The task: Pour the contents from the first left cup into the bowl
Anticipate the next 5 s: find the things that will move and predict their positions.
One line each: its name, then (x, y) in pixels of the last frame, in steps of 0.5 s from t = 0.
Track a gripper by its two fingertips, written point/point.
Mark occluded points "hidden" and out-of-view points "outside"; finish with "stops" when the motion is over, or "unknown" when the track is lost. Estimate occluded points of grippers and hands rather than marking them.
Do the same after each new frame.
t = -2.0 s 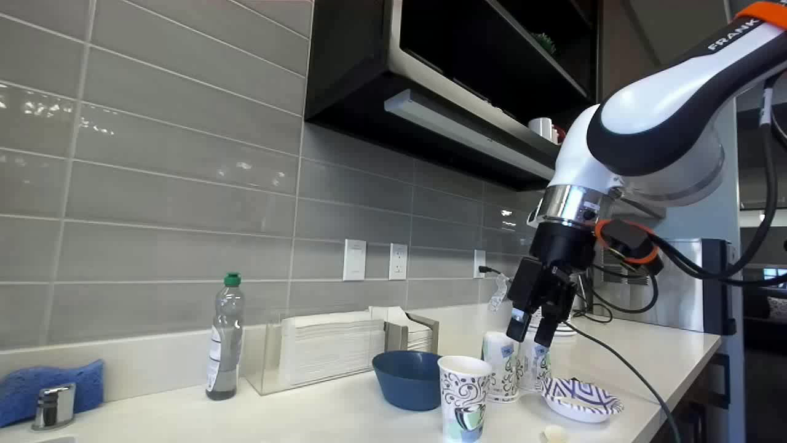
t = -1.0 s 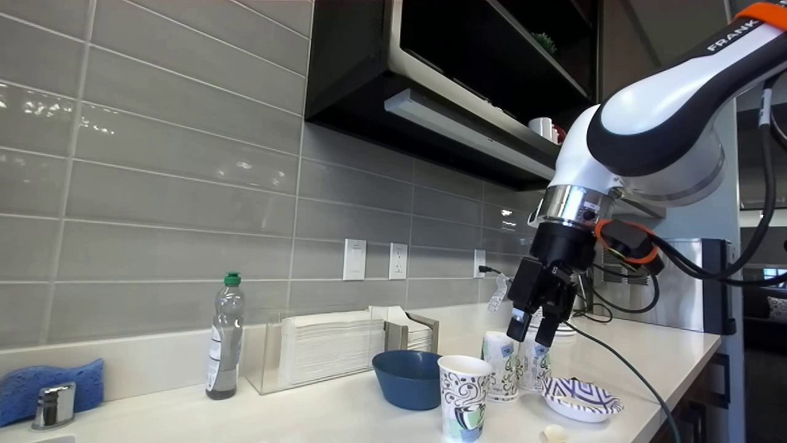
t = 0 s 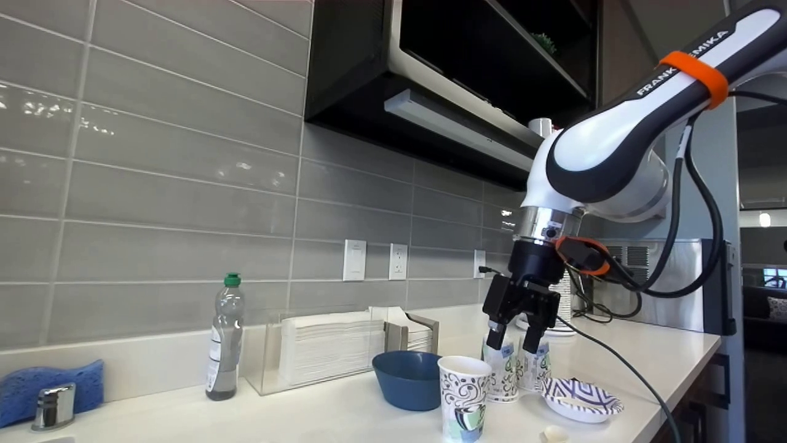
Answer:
patterned paper cup: (465, 399) (465, 399) (465, 399) (465, 399) (465, 399) (464, 398) (462, 397) (458, 395) (454, 384) (452, 360) (449, 331)
gripper: (529, 350)/(495, 347) (515, 355)/(483, 355) (505, 357)/(472, 358) (500, 359)/(469, 363) (496, 360)/(466, 365) (484, 365)/(469, 368) (477, 368)/(476, 368) (471, 366)/(470, 366) (464, 346)/(464, 346) (465, 341)/(465, 341) (462, 304)/(461, 304)

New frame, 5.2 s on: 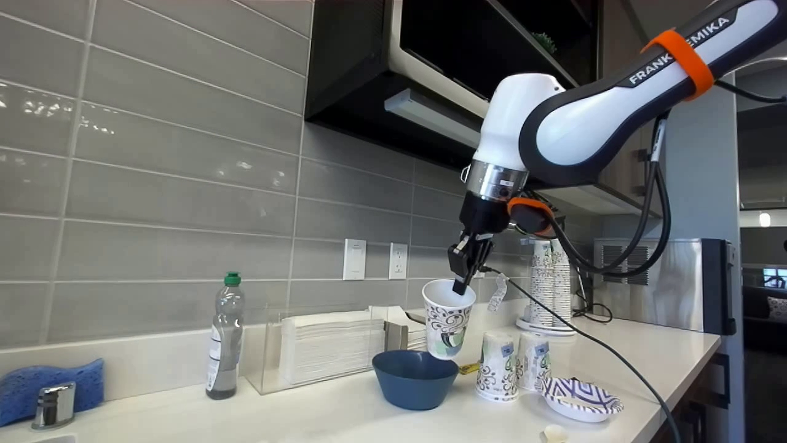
patterned paper cup: (448, 319) (433, 308) (429, 310) (440, 311) (433, 310) (423, 310) (429, 306) (437, 299) (436, 299) (437, 297) hidden
gripper: (459, 292)/(458, 292) (444, 281)/(444, 282) (438, 284)/(437, 285) (448, 284)/(447, 285) (438, 283)/(437, 284) (425, 283)/(425, 284) (430, 282)/(430, 283) (439, 275)/(439, 276) (440, 278)/(440, 279) (437, 274)/(437, 275) (447, 278)/(446, 279)

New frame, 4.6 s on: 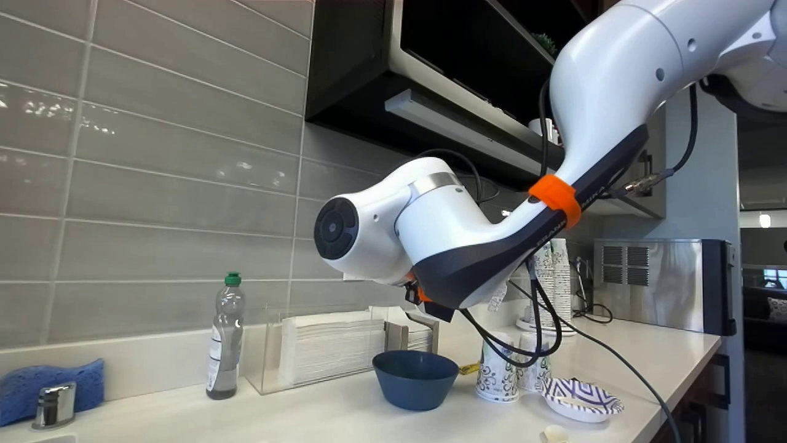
patterned paper cup: (438, 297) hidden hidden hidden (443, 276) (443, 272) (442, 264) (442, 256) (449, 262) (443, 279) (439, 290)
gripper: (438, 273)/(437, 275) (449, 280)/(448, 281) (441, 274)/(440, 276) (433, 267)/(433, 268) (431, 264)/(430, 265) (429, 261)/(429, 262) (430, 249)/(430, 250) (430, 244)/(430, 246) (436, 244)/(435, 245) (444, 255)/(444, 256) (439, 264)/(438, 265)

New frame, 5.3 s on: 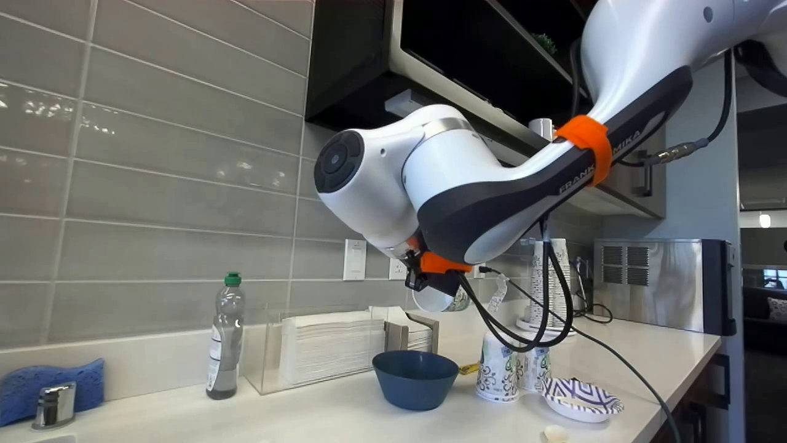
patterned paper cup: (440, 292) (451, 302) (457, 324) (464, 339) (471, 353) (478, 367) (469, 378) (460, 388) (454, 397) (459, 401) (464, 405)
gripper: (441, 267)/(441, 268) (454, 274)/(453, 276) (463, 294)/(462, 295) (476, 312)/(475, 313) (484, 331)/(483, 331) (489, 335)/(487, 335) (468, 342)/(466, 342) (467, 355)/(466, 355) (474, 367)/(472, 367) (479, 372)/(472, 372) (492, 367)/(460, 370)

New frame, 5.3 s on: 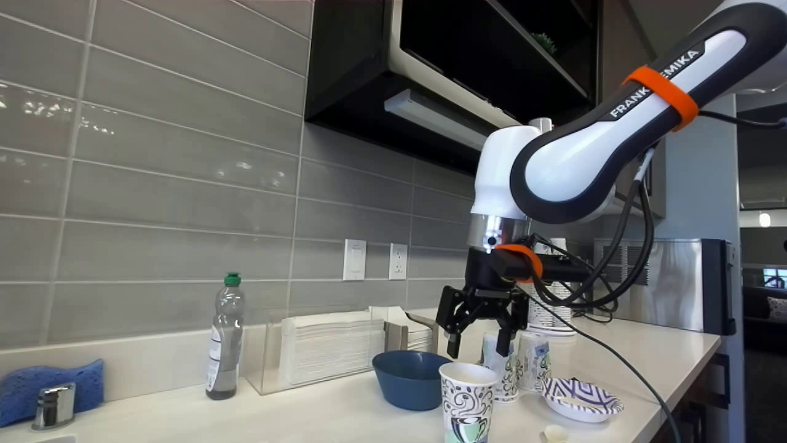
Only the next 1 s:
gripper: (499, 353)/(454, 355) (511, 322)/(466, 323) (538, 262)/(493, 264)

